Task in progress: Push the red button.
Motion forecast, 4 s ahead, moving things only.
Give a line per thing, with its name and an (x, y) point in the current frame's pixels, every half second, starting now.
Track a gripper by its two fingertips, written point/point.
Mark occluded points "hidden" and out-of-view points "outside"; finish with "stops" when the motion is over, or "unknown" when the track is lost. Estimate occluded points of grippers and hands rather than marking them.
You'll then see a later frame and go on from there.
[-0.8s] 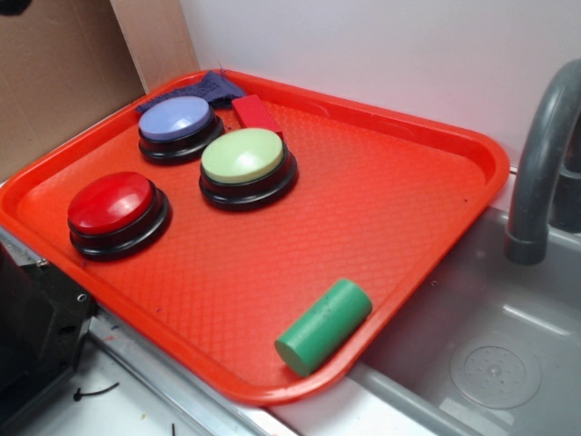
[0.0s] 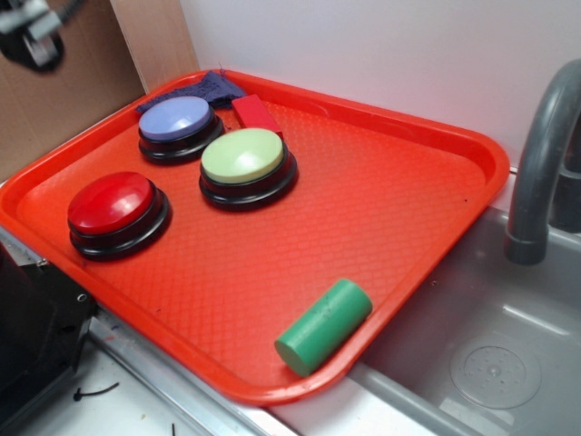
robot's right gripper: (6, 44)/(54, 64) (72, 126)/(114, 153) (120, 164)/(159, 192) (110, 162)/(148, 188) (66, 134)/(106, 155) (35, 113)/(79, 133) (29, 82)/(72, 100) (30, 69)/(74, 86) (34, 47)/(78, 62)

